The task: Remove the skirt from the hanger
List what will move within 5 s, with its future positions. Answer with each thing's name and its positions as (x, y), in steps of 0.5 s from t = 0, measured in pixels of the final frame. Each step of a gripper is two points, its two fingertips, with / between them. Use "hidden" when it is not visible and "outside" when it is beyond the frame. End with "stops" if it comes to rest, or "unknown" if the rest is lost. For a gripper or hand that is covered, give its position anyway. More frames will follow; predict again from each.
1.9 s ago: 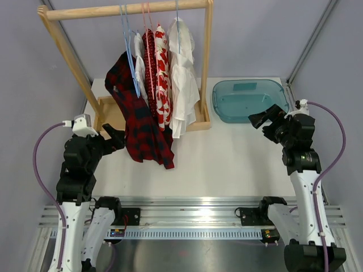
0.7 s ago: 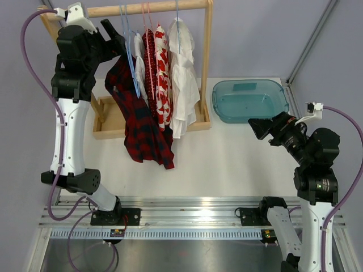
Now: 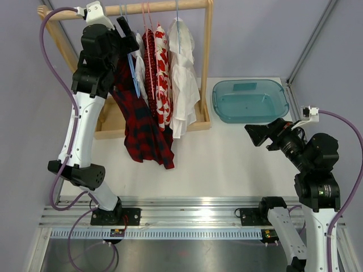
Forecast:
red and black plaid skirt: (140, 116) (140, 116) (140, 116) (137, 119) (135, 119) (134, 118) (132, 118) (137, 119) (143, 117) (141, 117) (136, 117)
light blue wire hanger: (129, 55) (129, 55) (129, 55) (123, 56) (117, 57) (110, 58) (111, 58) (125, 57) (125, 54) (116, 55) (111, 57)
small white skirt: (141, 68) (141, 68) (141, 68) (134, 69) (131, 71) (129, 75) (131, 75) (135, 72) (138, 73) (134, 74) (132, 75)
light blue wire hanger: (133, 54) (133, 54) (133, 54) (125, 55) (120, 56) (115, 57) (118, 57) (128, 57) (131, 54) (125, 55) (121, 56)
robot's left gripper: (113, 42)/(133, 35) (106, 42)/(127, 34) (109, 45)/(130, 37) (118, 43)/(122, 41) (100, 48)/(115, 42) (93, 60)/(114, 51) (77, 66)/(97, 56) (103, 64)/(122, 58) (114, 63)/(128, 57) (115, 69)/(122, 66) (110, 69)/(110, 68)

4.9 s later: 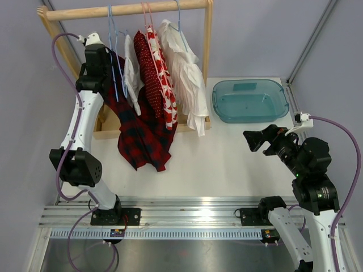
red and black plaid skirt: (138, 117) (129, 116) (124, 115) (124, 115) (126, 116) (128, 117) (130, 120) (129, 124) (128, 129) (131, 137) (143, 148)
light blue wire hanger: (113, 56) (106, 59) (102, 60) (101, 60) (99, 60) (96, 59) (94, 58) (101, 64) (101, 70) (103, 79) (112, 82)
light blue wire hanger: (121, 56) (122, 58) (127, 58) (127, 58) (124, 58) (122, 58) (125, 58) (128, 58) (125, 58) (125, 58) (131, 56)
robot's left gripper: (114, 67)/(114, 67) (79, 79)/(94, 68) (74, 77)/(93, 64) (71, 55)/(92, 42) (94, 60)/(105, 55) (98, 52)/(98, 52) (92, 51)/(93, 51) (103, 57)/(104, 57) (99, 65)/(100, 64) (102, 72)/(103, 72) (112, 75)/(112, 75)
robot's right gripper: (245, 131)/(263, 132) (244, 131)/(262, 131) (244, 131)/(262, 131) (245, 132)/(262, 132) (244, 134)/(262, 133) (242, 133)/(260, 132) (219, 100)/(232, 92) (141, 145)/(156, 127) (114, 138)/(131, 122) (121, 137)/(121, 137) (141, 152)/(141, 152)

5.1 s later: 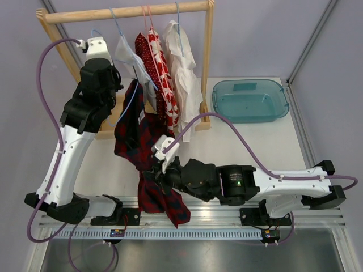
red and black plaid skirt: (147, 152) (150, 154) (152, 153) (172, 156) (210, 154) (246, 150) (241, 111) (255, 78) (263, 94) (260, 96) (259, 97)
light blue wire hanger: (115, 82) (110, 81) (116, 131) (120, 150) (123, 149) (130, 166) (116, 160) (108, 151) (97, 126) (89, 77) (95, 54)
small white skirt: (138, 73) (133, 74) (130, 74) (133, 76) (128, 75) (131, 76) stops
light blue wire hanger: (133, 56) (129, 57) (128, 57) (125, 59) (120, 59) (123, 59) (124, 59) (126, 58) stops
robot's left gripper: (109, 74)/(109, 74) (106, 74)/(106, 74) (120, 129)/(120, 129) (109, 138)/(109, 138) (123, 139)/(123, 139) (138, 170)/(139, 170) (111, 153)/(112, 153) (108, 149)/(108, 149) (96, 125)/(96, 125) (79, 71)/(80, 70) (96, 51)/(96, 51)
robot's right gripper: (144, 171)/(144, 171) (150, 169)/(150, 169) (166, 127)/(166, 127) (182, 147)/(182, 147) (243, 126)/(243, 126) (280, 119)/(280, 119) (259, 68)/(259, 68) (304, 4)/(304, 4) (231, 78)/(249, 80) (228, 87)/(243, 93) (227, 96)/(242, 100)

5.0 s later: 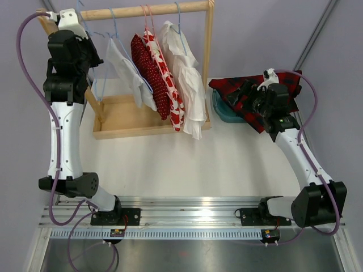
light blue wire hanger: (94, 53) (101, 59) (104, 58) (109, 59) (106, 56) (103, 55) (102, 58) (97, 60) (94, 60) (102, 53) (99, 58)
small white skirt: (132, 75) (129, 75) (131, 78) (132, 77) (132, 75) (132, 79) (131, 84) (128, 90) (138, 136) (222, 139) (237, 81)
light blue wire hanger: (128, 57) (121, 58) (120, 58) (122, 58) (123, 52) (125, 53) (124, 58) (120, 63) (105, 56) (103, 67) (108, 74)
robot's left gripper: (94, 49)/(94, 49) (96, 60)/(102, 58) (95, 52)/(106, 51) (122, 59)/(126, 58) (128, 49)/(128, 49) (125, 50)/(126, 50) (126, 53)/(126, 53) (123, 60)/(123, 60) (104, 59)/(105, 59) (98, 68)/(99, 68) (103, 76)/(104, 76)
robot's right gripper: (227, 96)/(242, 101) (229, 96)/(244, 100) (231, 97)/(245, 101) (232, 99)/(247, 102) (217, 98)/(232, 97) (151, 100)/(168, 86) (123, 123)/(140, 111) (120, 122)/(120, 122) (152, 177)/(152, 177) (217, 106)/(217, 106) (273, 47)/(273, 47)

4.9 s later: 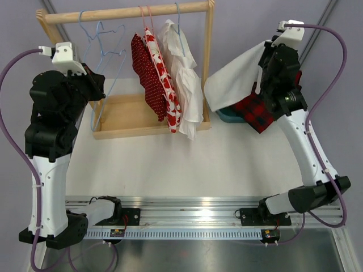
small white skirt: (237, 78) (237, 98) stops
light blue wire hanger: (107, 76) (110, 64) (111, 50) (121, 55) (121, 55) (120, 55) (113, 57) stops
dark red polka dot skirt: (149, 76) (150, 76) (150, 76) (150, 74) (151, 76) (151, 75) (147, 74) (137, 78) (134, 80) (132, 84) (158, 106)
pink wire hanger: (151, 56) (151, 56) (151, 56) (151, 54) (152, 55) (152, 55) (148, 53) (134, 51) (125, 50) (121, 51) (118, 53)
white skirt with red flowers: (164, 80) (165, 80) (165, 80) (165, 77) (165, 78) (165, 78) (162, 76) (157, 75) stops
robot's left gripper: (103, 76)/(104, 76) (107, 64)/(107, 64) (109, 49)/(109, 49) (109, 56)/(126, 52) (143, 57)/(158, 55) (148, 56)/(157, 53) (153, 56)/(153, 56) (132, 43)/(132, 43) (130, 43)/(130, 43) (124, 45)/(124, 45) (116, 46)/(116, 46)
robot's right gripper: (272, 46)/(272, 46) (240, 78)/(259, 83) (238, 104)/(256, 110) (244, 106)/(261, 112) (246, 111)/(264, 117) (248, 113)/(267, 118) (242, 114)/(260, 116) (185, 103)/(202, 90) (134, 120)/(152, 103) (135, 113)/(135, 113) (162, 162)/(162, 162)

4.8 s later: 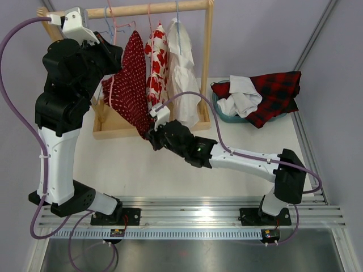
light blue wire hanger: (114, 56) (114, 56) (115, 56) (118, 56) (118, 56) (115, 56) (113, 56) (111, 55) (107, 55) (110, 56) (111, 56)
dark red polka dot skirt: (129, 88) (193, 127) (246, 141) (263, 81) (252, 101) stops
white skirt with red flowers: (157, 74) (158, 76) (159, 77) (159, 76) (160, 77) (159, 76) (161, 76) (161, 77) (162, 78) (158, 76) (148, 82)
pink wire hanger: (153, 54) (157, 53) (159, 52) (159, 52) (160, 51) (160, 51) (160, 51) (158, 52) (157, 51) (156, 46) (149, 50)
robot's left gripper: (119, 48)/(120, 48) (115, 44)/(116, 44) (121, 48)/(121, 48) (122, 50)/(123, 49) (127, 50)/(128, 50) (117, 46)/(118, 46) (110, 61)/(127, 54) (135, 48)/(153, 44) (164, 58)/(164, 58) (157, 43)/(157, 43) (152, 45)/(152, 45)
robot's right gripper: (146, 134)/(146, 134) (189, 149)/(189, 149) (250, 71)/(250, 71) (292, 20)/(292, 20) (242, 83)/(258, 89) (233, 101)/(249, 107) (232, 116)/(248, 121) (235, 120)/(253, 124) (241, 122)/(259, 125) (229, 93)/(247, 89) (154, 118)/(170, 103)

